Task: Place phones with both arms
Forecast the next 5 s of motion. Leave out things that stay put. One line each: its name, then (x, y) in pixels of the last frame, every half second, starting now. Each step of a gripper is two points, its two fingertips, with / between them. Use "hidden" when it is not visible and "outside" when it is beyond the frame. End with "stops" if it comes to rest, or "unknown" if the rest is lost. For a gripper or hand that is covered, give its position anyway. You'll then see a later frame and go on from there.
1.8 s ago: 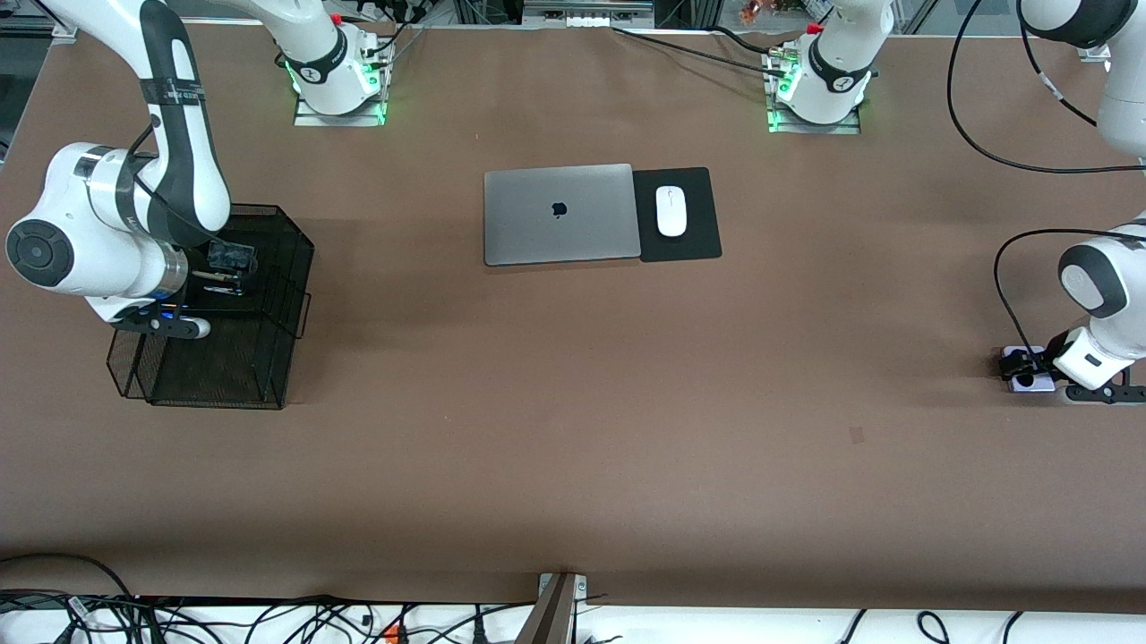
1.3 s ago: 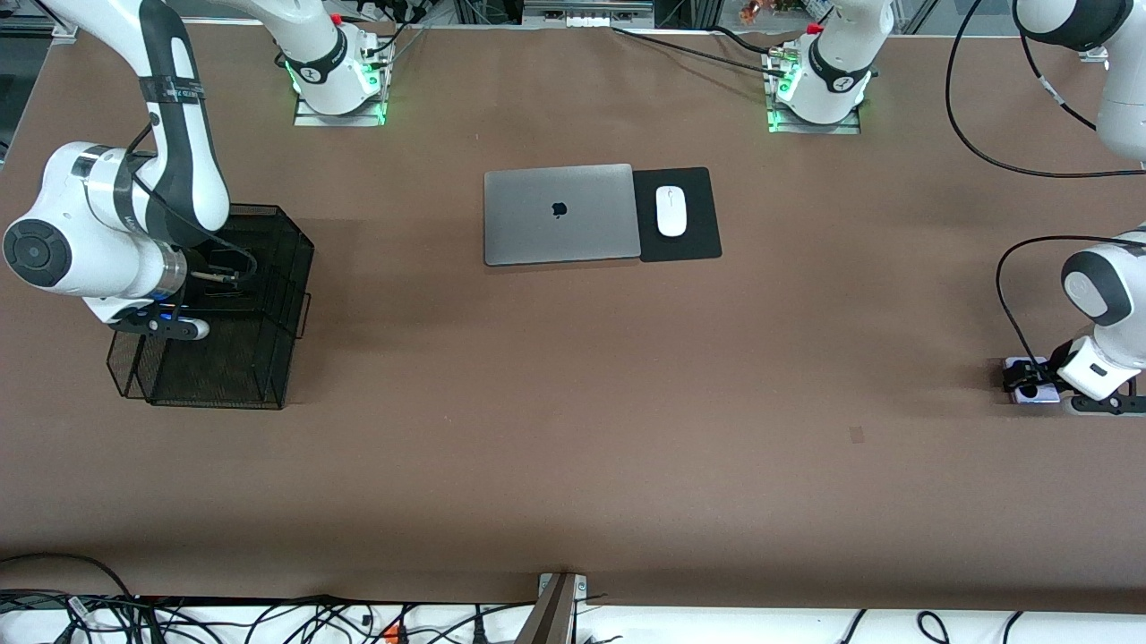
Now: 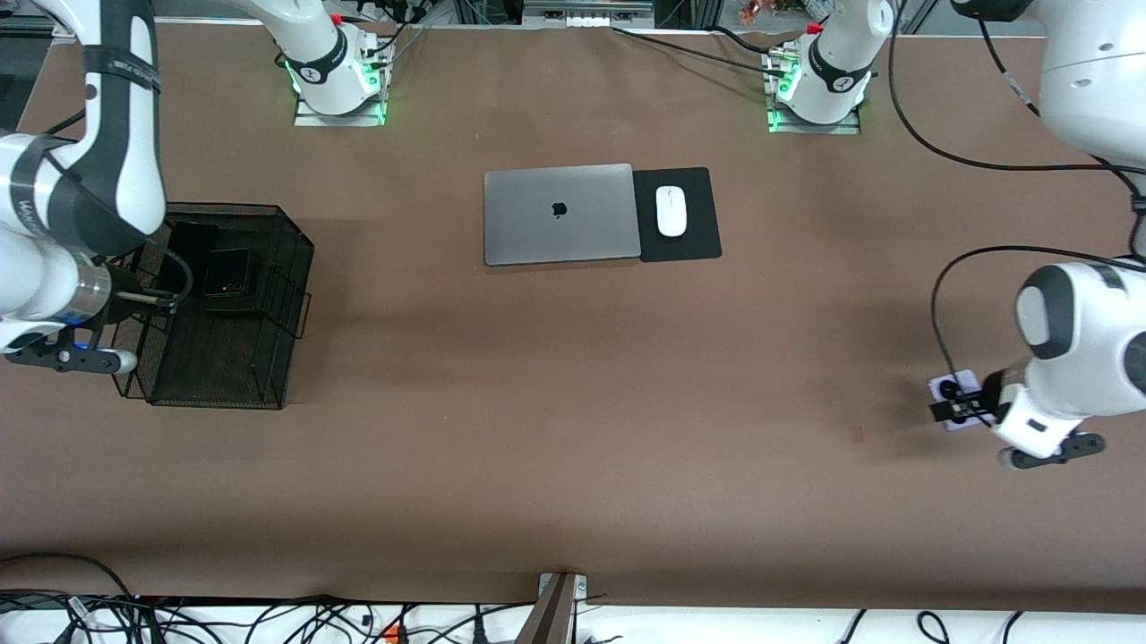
lilac flip phone: (958, 399) (846, 381) hidden hidden hidden hidden hidden hidden hidden hidden (568, 356)
robot's left gripper: (932, 412)/(977, 401) (827, 399)/(872, 386) (705, 357)/(748, 343) (628, 347)/(671, 338) (541, 332)/(582, 333) (531, 348)/(573, 350) (542, 359)/(583, 360) (546, 365)/(592, 364) (567, 367)/(616, 365) (684, 368)/(744, 367) (849, 352)/(920, 353)
robot's right gripper: (138, 304)/(199, 313) (135, 313)/(193, 324) (142, 324)/(198, 334) (177, 324)/(230, 333) (194, 316)/(247, 324) (196, 312)/(248, 320) (196, 312)/(249, 320) (196, 312)/(249, 320) (197, 312)/(250, 320) (259, 319)/(315, 322) (423, 340)/(477, 340)

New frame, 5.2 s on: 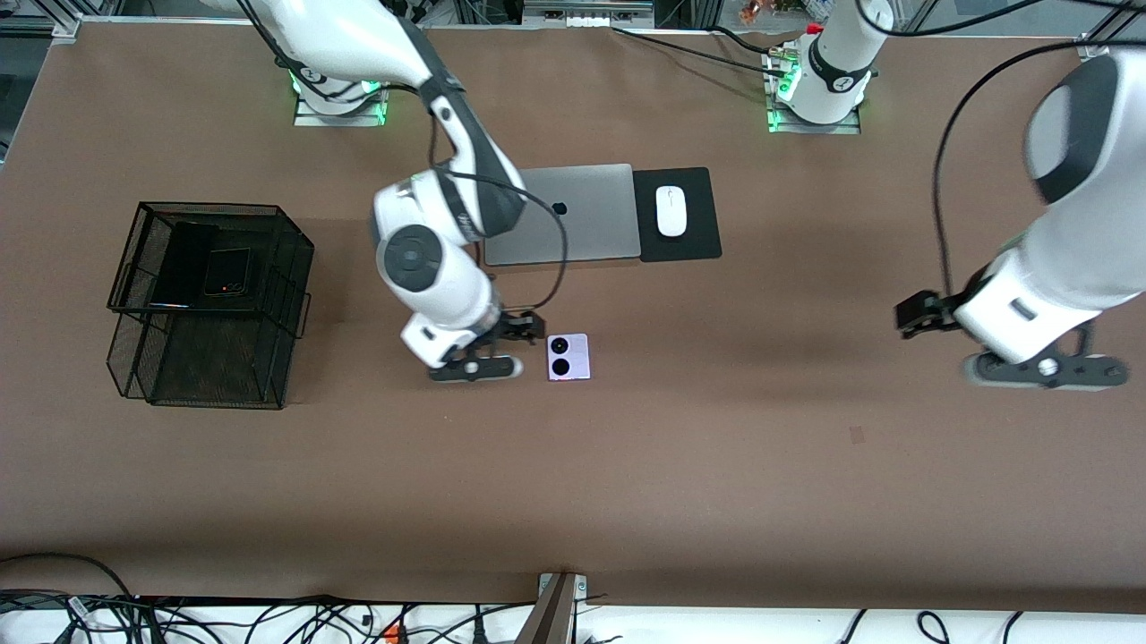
lilac flip phone: (568, 356) (568, 356) hidden hidden hidden hidden hidden hidden hidden hidden (247, 370)
robot's left gripper: (907, 330)/(983, 333) (961, 266)/(1042, 272) (974, 232)/(1056, 238) (962, 208)/(1041, 216) (967, 206)/(1047, 213) (971, 212)/(1052, 219) stops
robot's right gripper: (479, 344)/(531, 340) (526, 358)/(574, 350) (541, 361)/(588, 350) (545, 367)/(590, 355) (543, 368)/(588, 356) (542, 367)/(588, 356) (543, 367)/(588, 356) (542, 366)/(587, 356) (546, 369)/(584, 360) (434, 394)/(482, 390) (222, 372)/(275, 373)

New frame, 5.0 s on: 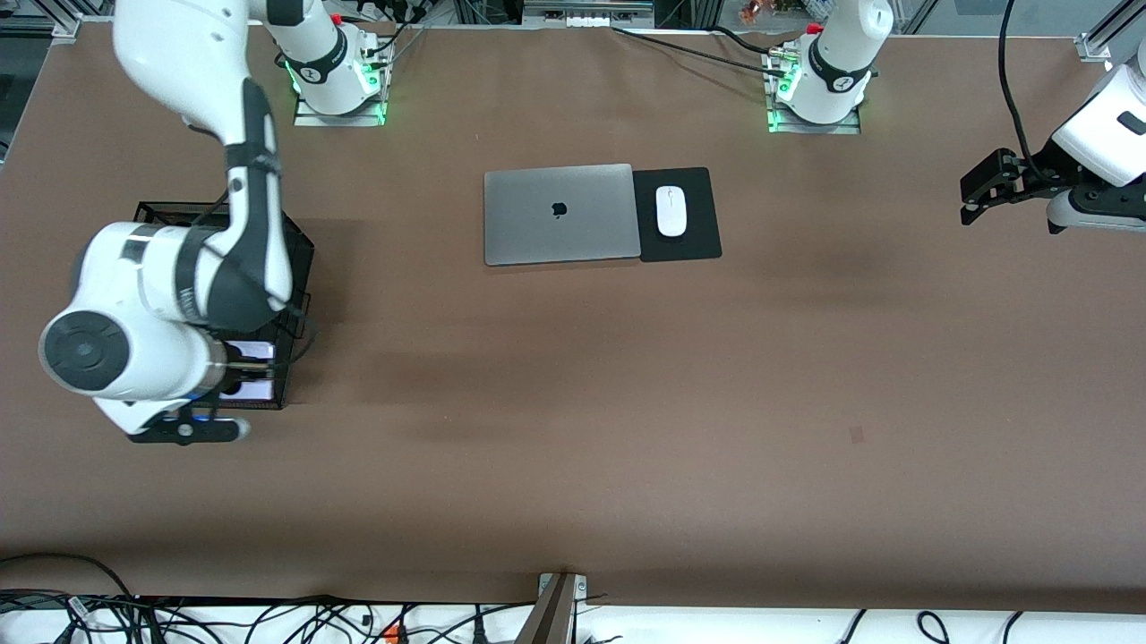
lilac flip phone: (247, 370) (200, 363) stops
robot's right gripper: (218, 372)/(272, 373) (170, 360)/(220, 364) (176, 351)/(222, 357) (183, 351)/(227, 358) (184, 352)/(228, 359) (171, 368)/(223, 375) (173, 357)/(228, 365) (161, 326)/(220, 337) (144, 309)/(203, 319) (119, 308)/(185, 312) (127, 297)/(194, 302)

